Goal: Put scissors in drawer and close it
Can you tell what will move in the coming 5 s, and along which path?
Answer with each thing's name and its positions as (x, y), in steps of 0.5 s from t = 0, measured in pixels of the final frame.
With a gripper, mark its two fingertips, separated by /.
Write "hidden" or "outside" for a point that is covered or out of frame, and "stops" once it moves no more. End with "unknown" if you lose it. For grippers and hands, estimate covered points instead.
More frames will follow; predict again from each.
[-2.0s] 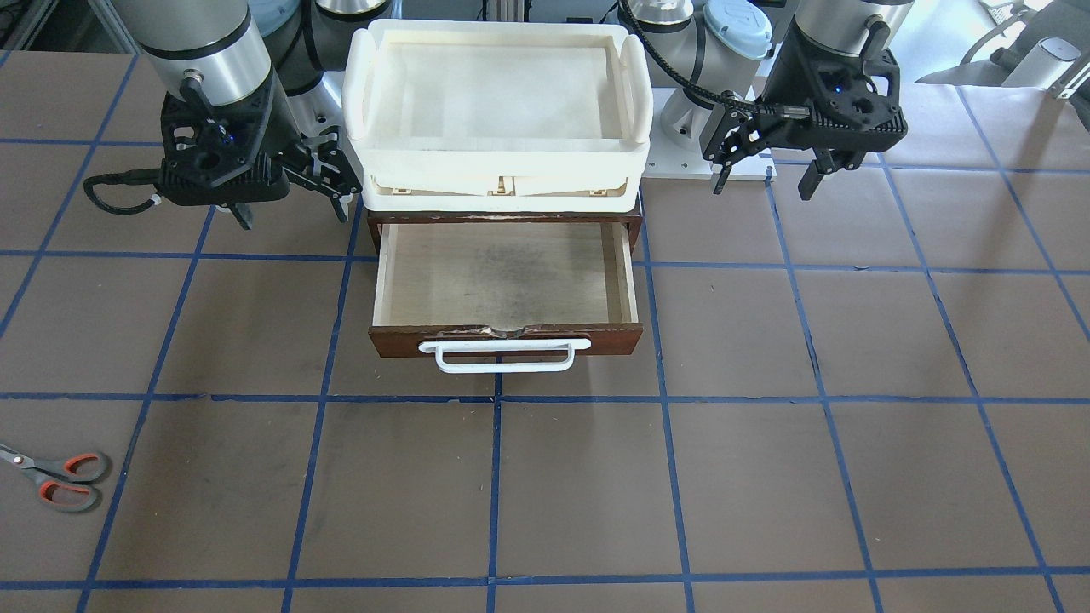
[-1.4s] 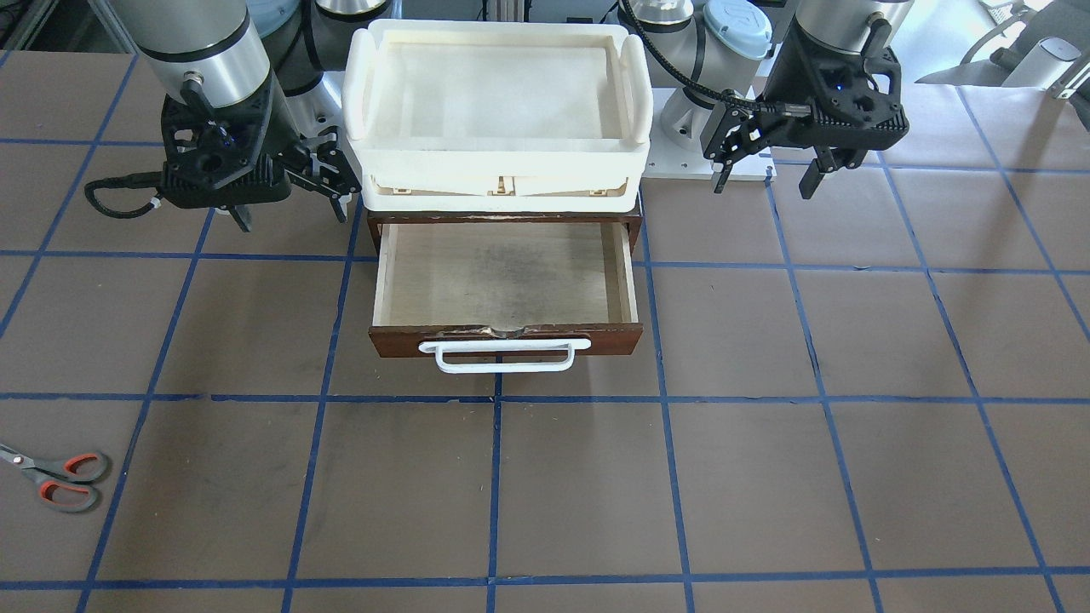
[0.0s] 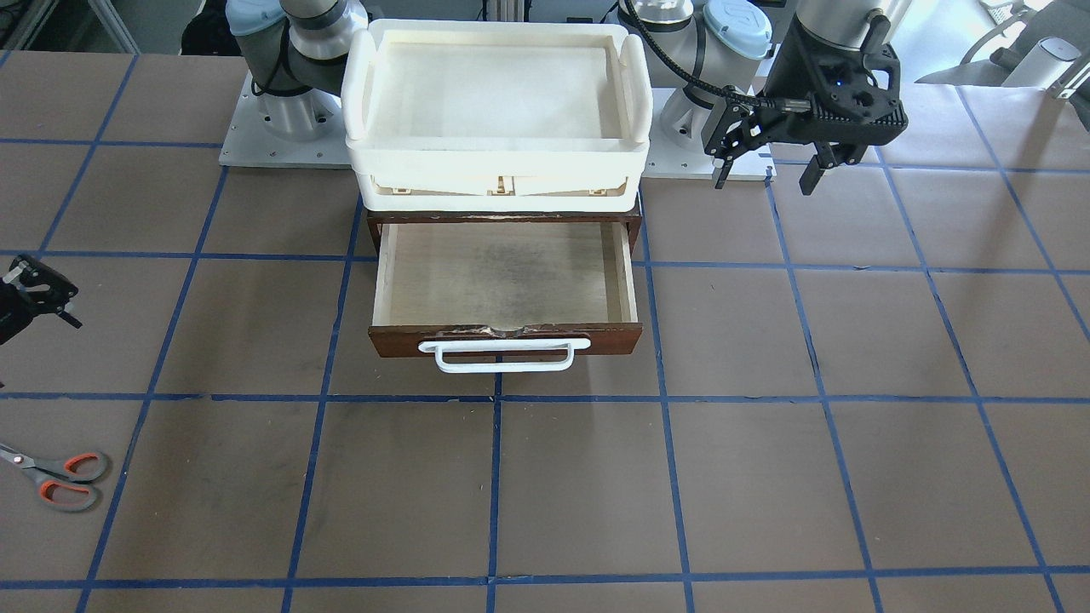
grey and orange scissors: (34, 470) (34, 470) (34, 470) (34, 470) (34, 469) (34, 467) (46, 447) (85, 386) (124, 325) (294, 263) (407, 256)
robot's right gripper: (95, 323)/(29, 377) (66, 386)/(16, 447) (60, 417)/(17, 476) (75, 428)/(36, 482) (76, 434)/(46, 477) (72, 446)/(58, 466) (65, 444)/(52, 463) (61, 407)/(47, 428) (126, 329)/(115, 351) (292, 252)/(286, 275) (443, 250)/(444, 270)

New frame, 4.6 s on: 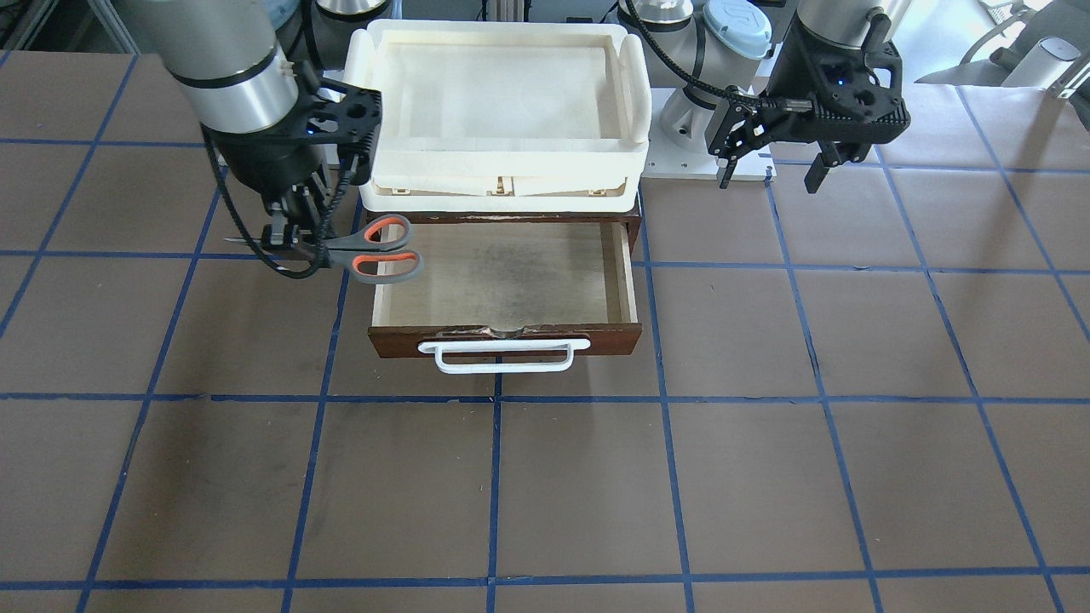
grey and orange scissors: (337, 249) (428, 258) (510, 269) (512, 287) (514, 301) stops
robot's left gripper: (808, 183)/(726, 181) (809, 183)/(726, 181) (808, 181)/(726, 178) (808, 180)/(726, 178) (809, 181)/(727, 178) (805, 191)/(724, 189) (800, 214)/(719, 213) (766, 255)/(684, 257) (698, 310)/(621, 313) (634, 355)/(561, 361) (595, 380)/(527, 394)
robot's right gripper: (337, 247)/(333, 269) (464, 252)/(466, 272) (505, 258)/(507, 278) (507, 259)/(509, 279) (494, 232)/(494, 290) (415, 197)/(377, 256) (345, 177)/(264, 213) (298, 171)/(204, 181) (291, 197)/(195, 197) (306, 225)/(212, 228) (314, 214)/(222, 220)

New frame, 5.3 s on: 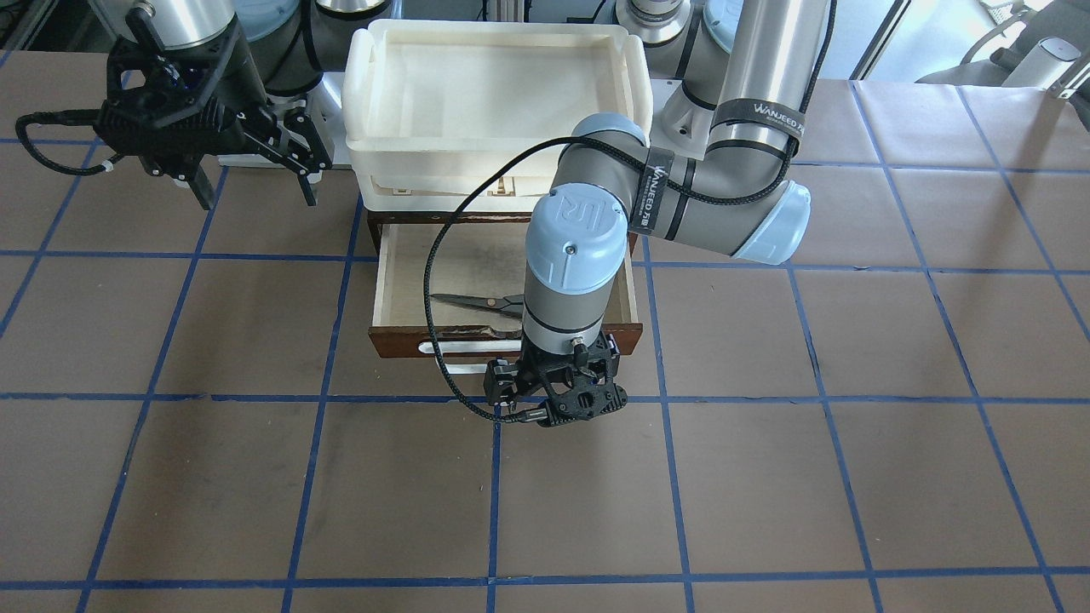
grey and orange scissors: (514, 301) (514, 301) (514, 299) (514, 294) (515, 287) (516, 277) (516, 266) (516, 254) (516, 243) hidden hidden
wooden drawer with white handle: (504, 291) (504, 291) (506, 288) (506, 283) (507, 275) (508, 266) (508, 257) (508, 248) (507, 239) (505, 233) (504, 228)
robot's left gripper: (586, 381)/(521, 398) (586, 367)/(523, 389) (581, 353)/(518, 375) (582, 343)/(519, 365) (584, 332)/(521, 355) (584, 319)/(521, 341) (586, 307)/(524, 329) (589, 289)/(527, 311) (592, 272)/(531, 293) (590, 258)/(530, 279) (589, 248)/(529, 268)

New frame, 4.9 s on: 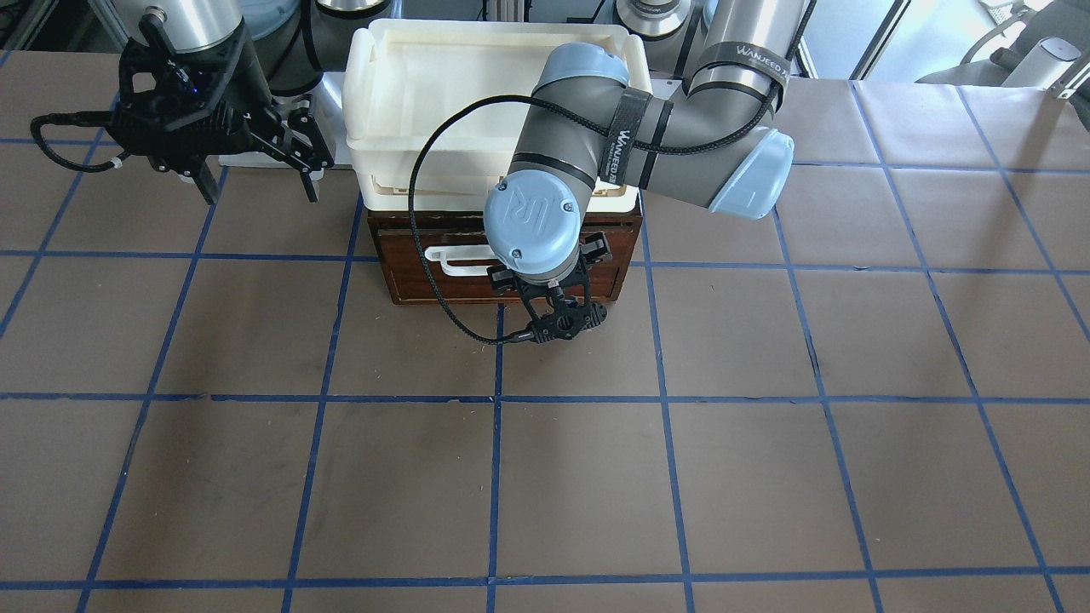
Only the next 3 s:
robot's left gripper: (589, 250)/(528, 271) (591, 243)/(531, 264) (606, 272)/(540, 293) (695, 293)/(616, 308) (806, 249)/(715, 252) (843, 229)/(753, 226) (822, 211)/(736, 206)

